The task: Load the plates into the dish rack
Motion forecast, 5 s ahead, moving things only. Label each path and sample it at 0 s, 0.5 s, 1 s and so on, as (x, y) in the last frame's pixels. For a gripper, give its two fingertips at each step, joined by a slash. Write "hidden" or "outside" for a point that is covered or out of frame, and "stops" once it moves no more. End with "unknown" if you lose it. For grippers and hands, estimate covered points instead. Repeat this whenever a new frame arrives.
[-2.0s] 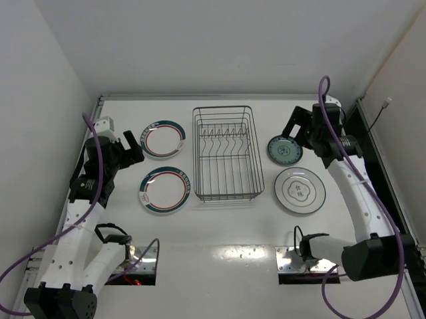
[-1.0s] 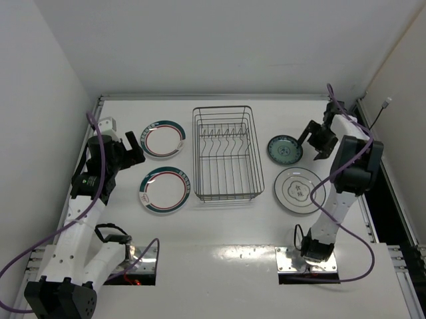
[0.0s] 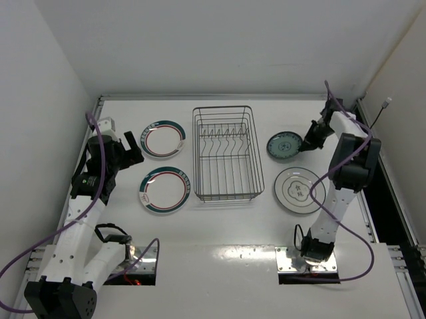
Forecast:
small blue-green patterned plate: (285, 145) (279, 110) (259, 120) (253, 128) (245, 124) (245, 118) (242, 121) (238, 125) (236, 131) stops
robot's right gripper: (300, 149)/(300, 149) (297, 106)/(297, 106) (269, 126)/(269, 126) (264, 127)/(264, 127) (257, 122)/(257, 122) (257, 113)/(257, 113) (252, 117)/(252, 117) (243, 131)/(243, 131) (245, 135)/(246, 134) (270, 123)/(278, 123) (305, 168)/(322, 182)

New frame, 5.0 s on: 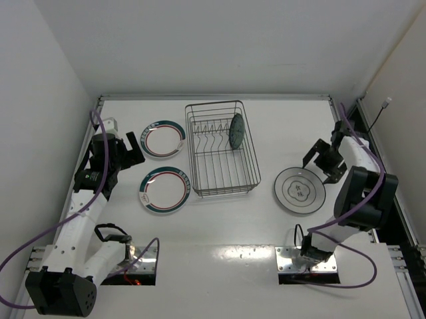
white plate with characters: (300, 190) (299, 190) (290, 183) (284, 156) (286, 115) (259, 108) (240, 121) (240, 120) (234, 124) (232, 126) (232, 126)
robot's left gripper: (119, 158)/(141, 151) (118, 159)/(140, 152) (117, 159)/(139, 153) (117, 159)/(139, 153) (117, 160)/(140, 153) (118, 160)/(140, 153) (118, 160)/(140, 154) (118, 160)/(140, 154) (118, 160)/(140, 154) (119, 161)/(141, 155) (123, 168)/(142, 158)
robot's right gripper: (305, 168)/(322, 182) (319, 174)/(334, 190) (298, 191)/(307, 206) (296, 184)/(296, 184) (300, 121)/(300, 121) (270, 111)/(270, 111) (255, 117)/(255, 117) (252, 108)/(252, 108) (244, 113)/(244, 113) (236, 121)/(243, 120) (242, 129)/(258, 126)

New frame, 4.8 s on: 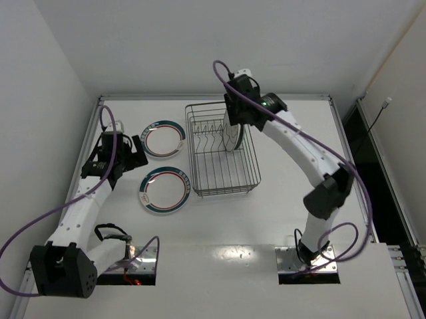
green and red rimmed plate: (163, 139) (163, 139) (163, 139) (163, 137) (158, 126) (151, 108) (165, 104) (181, 106) (198, 115) (219, 111) (234, 107)
robot's left gripper: (122, 164)/(144, 158) (136, 164)/(149, 151) (143, 151)/(146, 148) (147, 142)/(148, 140) (149, 137)/(150, 137) (131, 108)/(131, 108) (147, 105)/(147, 105) (157, 104)/(158, 104) (177, 110)/(177, 110) (176, 113)/(180, 108) (173, 122)/(179, 114)
robot's right gripper: (238, 117)/(251, 114) (244, 162)/(259, 158) (251, 175)/(266, 172) (251, 177)/(266, 174) (253, 169)/(269, 166) (248, 170)/(264, 166) (223, 141)/(237, 139) (213, 119)/(224, 120) (210, 115)/(217, 117) (233, 109)/(234, 109) (244, 106)/(245, 106)

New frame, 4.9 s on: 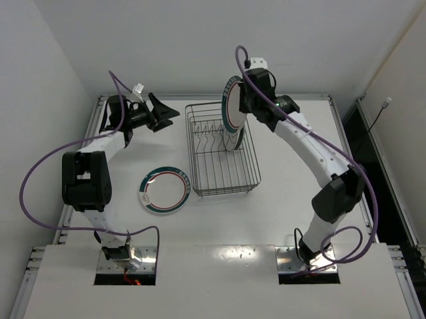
green and red rimmed plate: (234, 104) (231, 117) (227, 125) stops
green and red rimmed plate: (165, 189) (165, 189) (165, 189) (165, 189) (165, 189) (165, 189) (165, 189) (164, 171) (164, 150) (174, 136) (199, 135)
robot's left gripper: (174, 121)/(179, 113) (173, 123)/(179, 115) (173, 123)/(179, 115) (170, 124)/(177, 116) (130, 160)/(141, 147) (138, 198)/(150, 182) (145, 208)/(155, 195) (153, 204)/(153, 203) (128, 151)/(128, 151) (149, 144)/(149, 144) (173, 142)/(173, 142)
robot's right gripper: (244, 101)/(245, 101) (237, 116)/(238, 116) (231, 122)/(232, 121) (229, 116)/(237, 114) (240, 131)/(250, 128) (235, 146)/(245, 143) (237, 144)/(247, 142) (247, 138)/(257, 136) (231, 142)/(242, 139) (216, 150)/(222, 151) (212, 144)/(215, 146)

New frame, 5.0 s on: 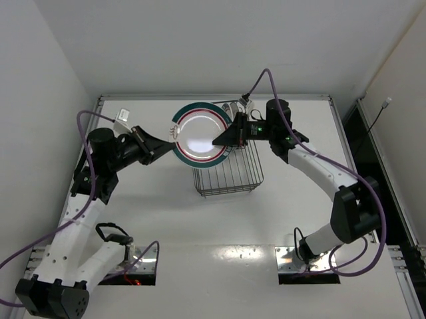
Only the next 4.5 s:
green and red rimmed plate: (202, 135) (221, 101) (223, 105) (220, 114) (216, 118) (215, 118) (217, 120) (218, 121) (216, 125) (216, 127)
robot's left gripper: (175, 145)/(175, 145) (155, 153)/(171, 143) (128, 160)/(149, 152) (117, 168)/(139, 160) (113, 166)/(136, 157) stops
robot's right gripper: (214, 144)/(214, 144) (234, 108)/(235, 108) (234, 124)/(234, 124) (227, 118)/(228, 118) (224, 122)/(225, 122) (224, 121)/(225, 121) (225, 121)/(225, 121) (228, 123)/(228, 123) (223, 133)/(224, 133) (213, 134)/(232, 131)

